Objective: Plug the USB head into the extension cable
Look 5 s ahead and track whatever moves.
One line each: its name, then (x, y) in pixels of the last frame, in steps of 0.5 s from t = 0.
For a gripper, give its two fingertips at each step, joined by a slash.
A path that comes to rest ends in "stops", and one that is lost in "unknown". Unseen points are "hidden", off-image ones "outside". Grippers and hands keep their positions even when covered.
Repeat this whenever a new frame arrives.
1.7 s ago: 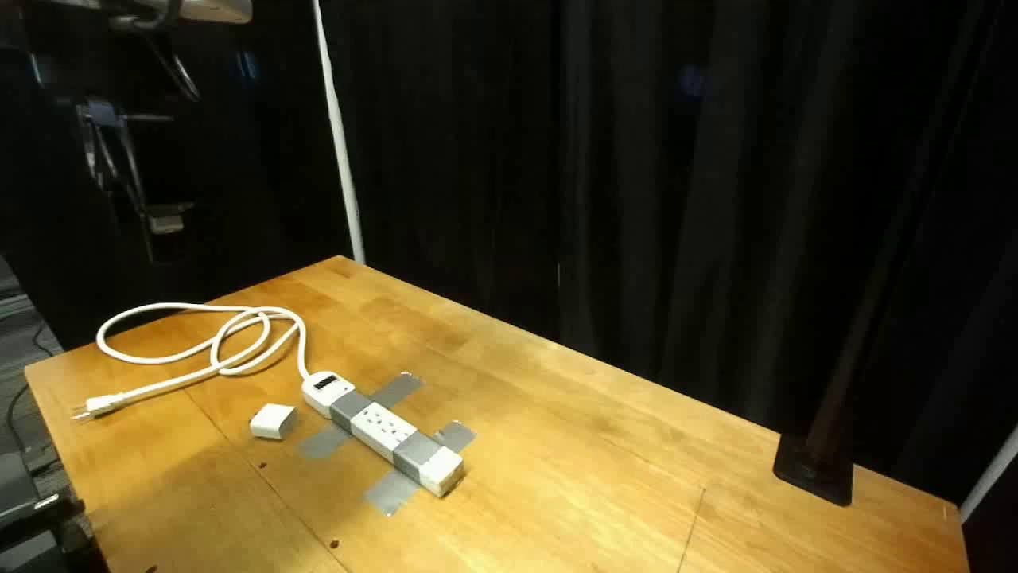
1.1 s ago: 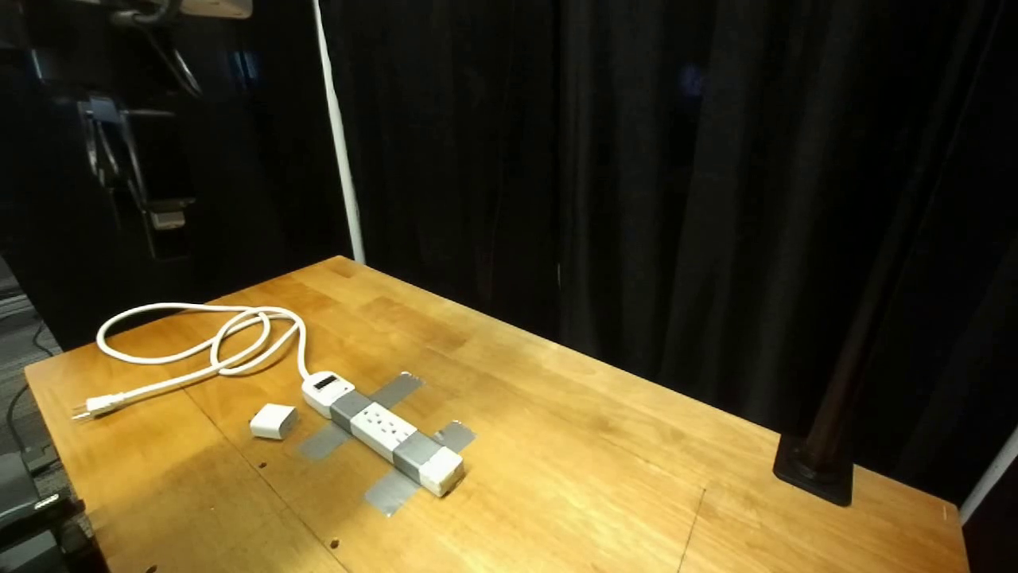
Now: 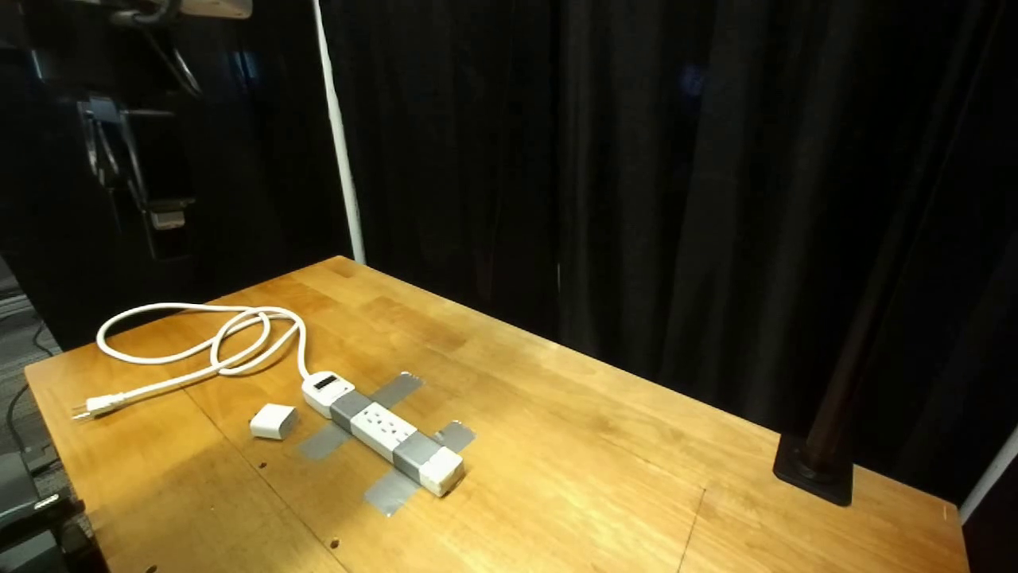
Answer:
gripper: (176, 255)/(142, 233) (218, 282)/(197, 256) (270, 349)/(248, 312) (255, 422)/(247, 376) (262, 444)/(267, 400) (269, 441)/(281, 402) (275, 457)/(292, 416) (293, 438)/(285, 404) (313, 425)/(295, 406) (316, 430)/(283, 406) (306, 421)/(290, 412)

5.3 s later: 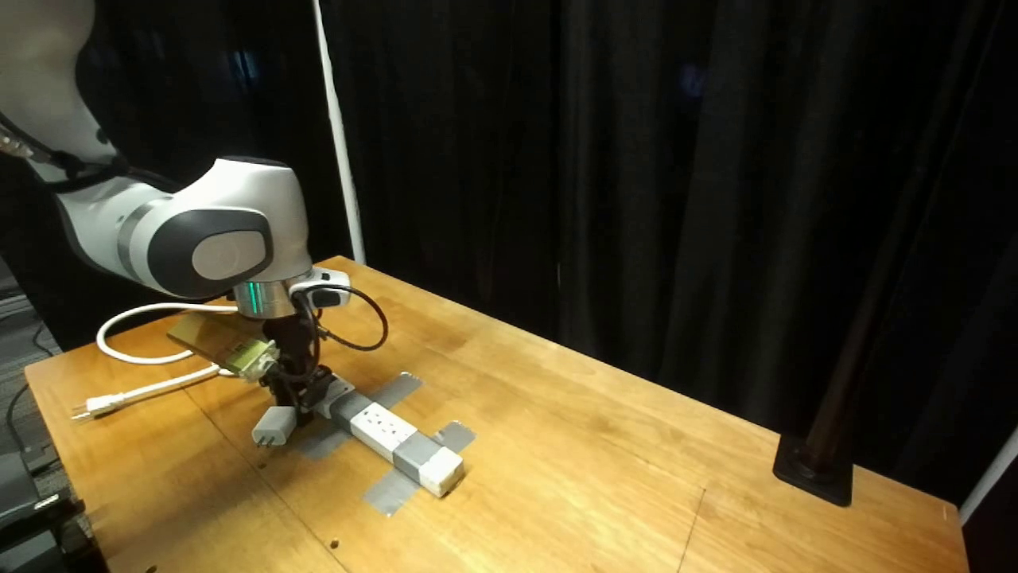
white USB charger head: (275, 425) (274, 425) (274, 425) (271, 426) (282, 424) (323, 433) (373, 447) (430, 518) (456, 504) (470, 475) (479, 438)
gripper: (305, 420)/(287, 412) (300, 412)/(249, 399) (298, 423)/(238, 414) (296, 425)/(263, 421) (304, 426)/(272, 420) (339, 395)/(311, 384) (392, 414)/(369, 398) (454, 519)/(437, 485) (482, 517)/(478, 475) (482, 493)/(487, 455) (497, 450)/(500, 419)

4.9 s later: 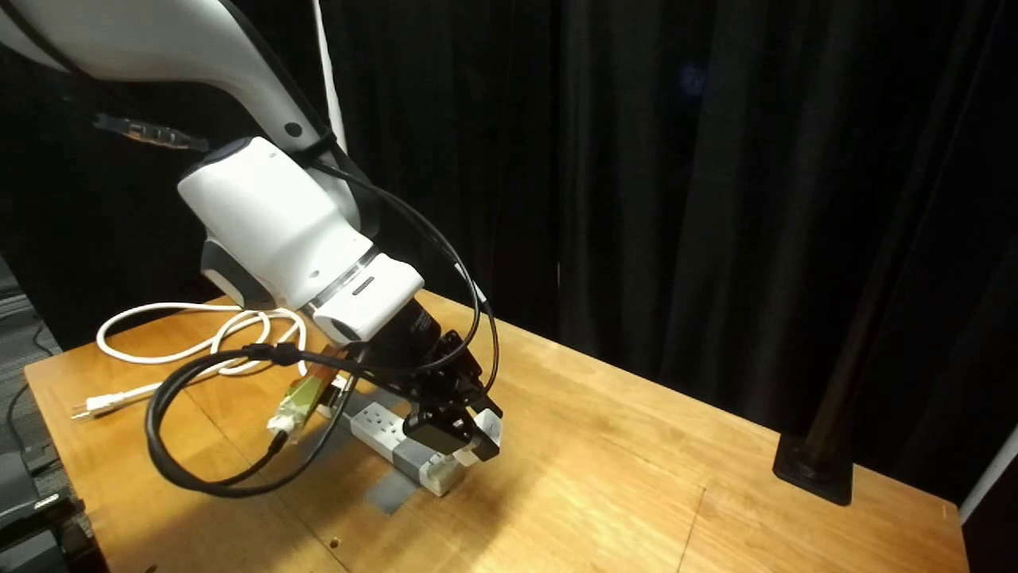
white USB charger head: (477, 438) (485, 439) (487, 448) (490, 457) (493, 475) (487, 476) (481, 469) (477, 467) (473, 466) (467, 463) (460, 457)
gripper: (493, 452)/(495, 421) (500, 453)/(504, 422) (490, 473)/(500, 440) (492, 479)/(510, 444) (496, 498)/(515, 464) (491, 499)/(509, 466) (482, 489)/(500, 458) (477, 487)/(496, 456) (473, 486)/(492, 455) (469, 483)/(489, 453) (447, 471)/(466, 443)

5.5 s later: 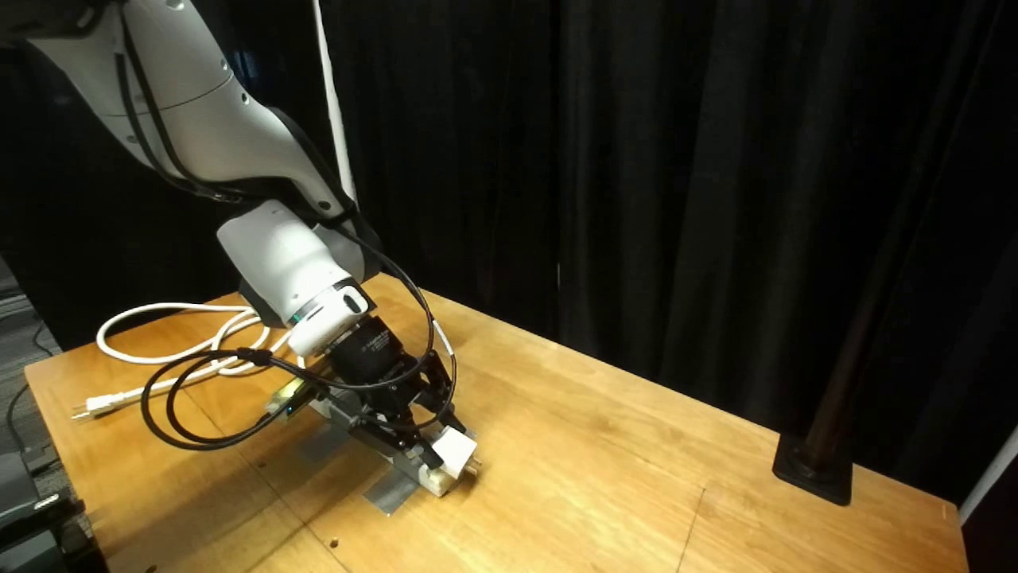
white USB charger head: (453, 450) (449, 449) (402, 413) (367, 390) (356, 395) (355, 401) (368, 402) (380, 397) (374, 395) stops
gripper: (440, 463)/(460, 435) (434, 460)/(454, 433) (397, 431)/(414, 405) (349, 391)/(366, 365) (344, 410)/(362, 385) (343, 416)/(361, 391) (358, 415)/(378, 390) (375, 406)/(395, 381) (365, 405)/(385, 381) (357, 403)/(378, 380) (355, 409)/(376, 385)

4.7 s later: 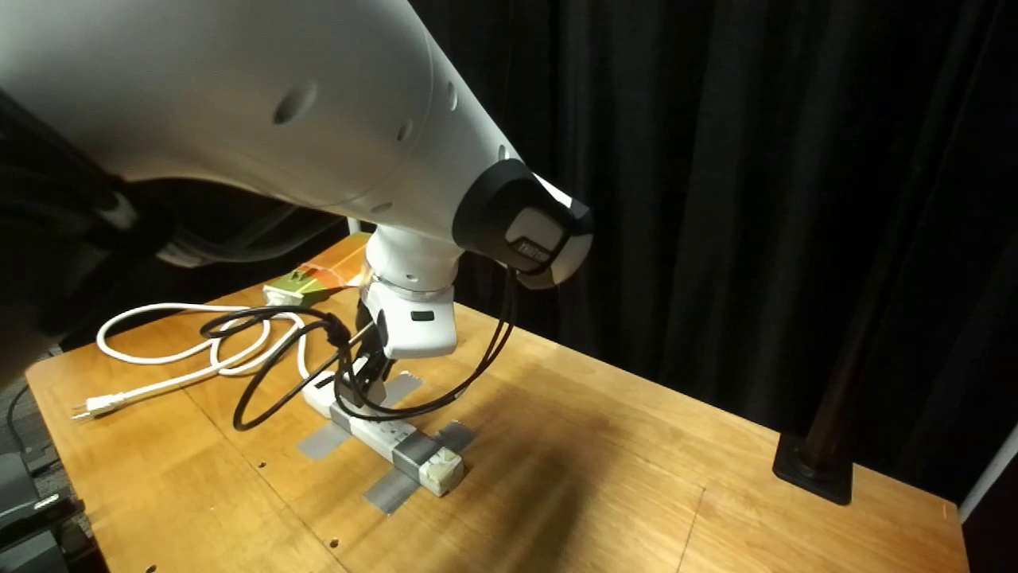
gripper: (358, 404)/(378, 381) (354, 410)/(375, 387) (354, 410)/(377, 387) (358, 410)/(381, 388) (358, 410)/(382, 389) (339, 430)/(383, 391) (347, 416)/(393, 373) (361, 378)/(389, 350) (377, 401)/(381, 397) (384, 403)/(386, 401) (387, 382)/(389, 380)

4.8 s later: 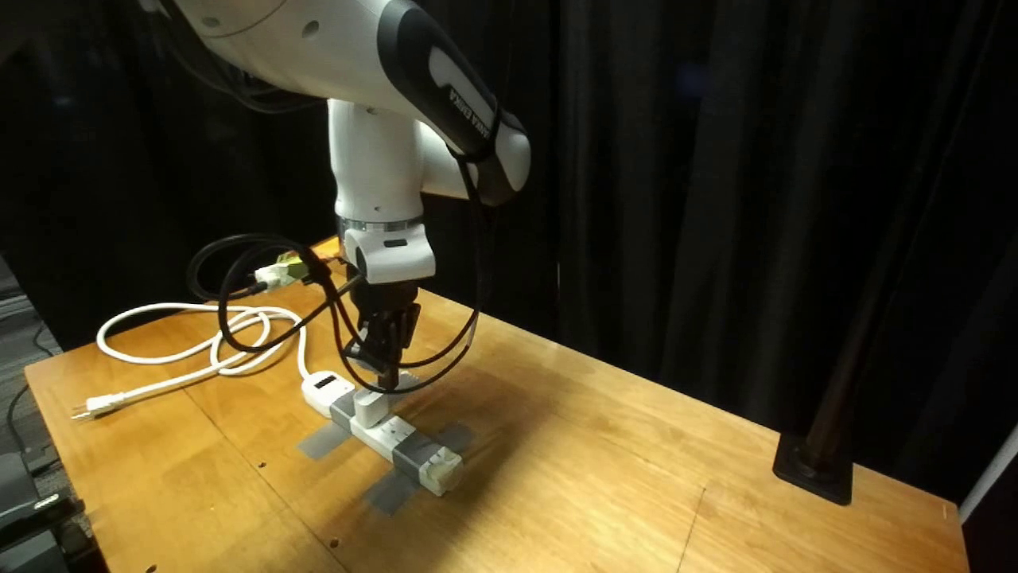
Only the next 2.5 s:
gripper: (389, 390)/(391, 388) (379, 378)/(381, 376) (375, 392)/(377, 390) (374, 392)/(376, 390) (373, 391)/(375, 389) (338, 404)/(357, 380)

